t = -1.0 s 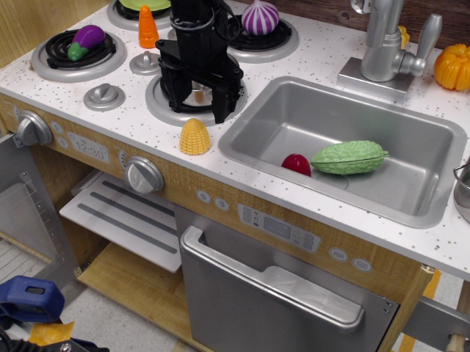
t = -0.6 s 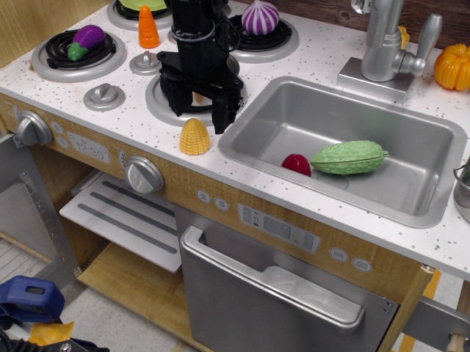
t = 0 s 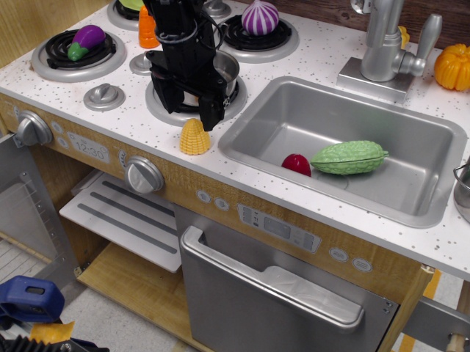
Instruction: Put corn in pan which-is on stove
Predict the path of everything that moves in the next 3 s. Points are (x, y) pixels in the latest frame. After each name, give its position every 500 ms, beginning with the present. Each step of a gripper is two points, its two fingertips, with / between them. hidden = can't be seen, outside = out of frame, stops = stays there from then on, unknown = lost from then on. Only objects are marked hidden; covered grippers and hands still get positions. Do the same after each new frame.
yellow toy corn: (195, 138) (195, 138) (195, 138) (194, 137) (189, 135) (191, 91) (183, 57)
black robot gripper: (170, 112)/(208, 131) (172, 125)/(208, 142) (170, 135)/(205, 150) (175, 139)/(200, 150) (170, 133)/(194, 147) (174, 89)/(195, 105) (165, 51)/(183, 70)

